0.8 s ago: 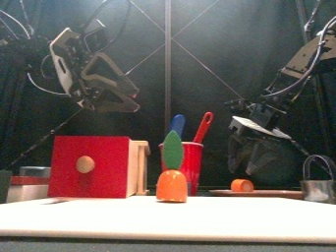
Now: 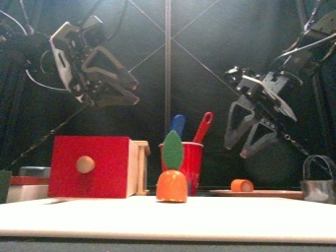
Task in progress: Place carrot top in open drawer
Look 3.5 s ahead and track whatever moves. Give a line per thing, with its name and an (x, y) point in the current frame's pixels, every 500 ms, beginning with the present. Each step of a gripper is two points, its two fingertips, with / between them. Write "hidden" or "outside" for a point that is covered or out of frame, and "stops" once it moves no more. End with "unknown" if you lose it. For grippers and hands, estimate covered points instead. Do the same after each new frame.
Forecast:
orange carrot top with green leaf: (172, 170) (172, 170) (172, 170) (172, 170) (152, 153) (121, 111) hidden hidden
left gripper: (136, 85)/(138, 100) (118, 76)/(121, 93) (114, 80)/(117, 96) (110, 86)/(113, 102) (102, 72)/(105, 89) (96, 75)/(99, 92) stops
right gripper: (227, 148)/(244, 157) (200, 133)/(212, 147) (178, 140)/(194, 150) (162, 148)/(178, 152) (149, 135)/(156, 136) (120, 95)/(125, 97) (108, 111)/(113, 112) (103, 136)/(107, 137)

